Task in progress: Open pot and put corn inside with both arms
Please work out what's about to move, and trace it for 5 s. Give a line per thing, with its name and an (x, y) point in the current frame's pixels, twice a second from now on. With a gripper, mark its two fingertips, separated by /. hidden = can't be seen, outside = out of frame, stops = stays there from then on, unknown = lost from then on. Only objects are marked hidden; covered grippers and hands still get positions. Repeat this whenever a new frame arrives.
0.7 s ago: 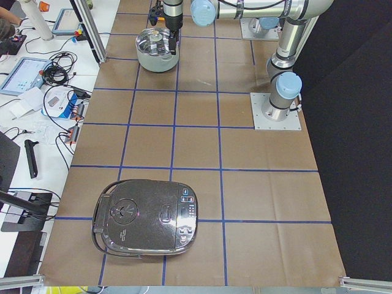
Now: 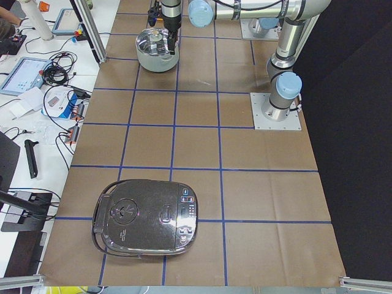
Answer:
glass pot lid: (157, 41) (157, 41) (157, 41) (157, 41) (157, 41) (156, 43) (153, 48) (150, 53) (155, 81) (159, 105) (159, 107)
yellow corn cob: (164, 18) (164, 18) (164, 18) (164, 18) hidden hidden hidden hidden hidden hidden (160, 48)
right gripper: (172, 55)/(171, 50) (166, 49)/(166, 44) (160, 43)/(160, 38) (156, 40)/(156, 35) (155, 40)/(155, 37) (153, 42)/(153, 38) (150, 46)/(150, 42) (147, 49)/(147, 45) (152, 78)/(152, 75) (156, 103)/(157, 99) (159, 94)/(159, 90)

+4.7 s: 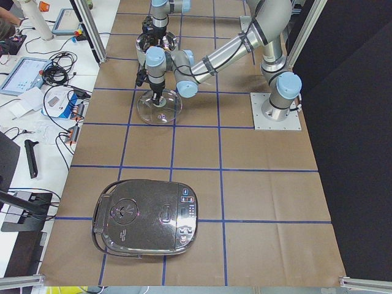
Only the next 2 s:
right gripper: (157, 105)/(157, 101) (160, 87)/(161, 83) (163, 70)/(164, 65) (167, 54)/(167, 49) (171, 55)/(172, 50)

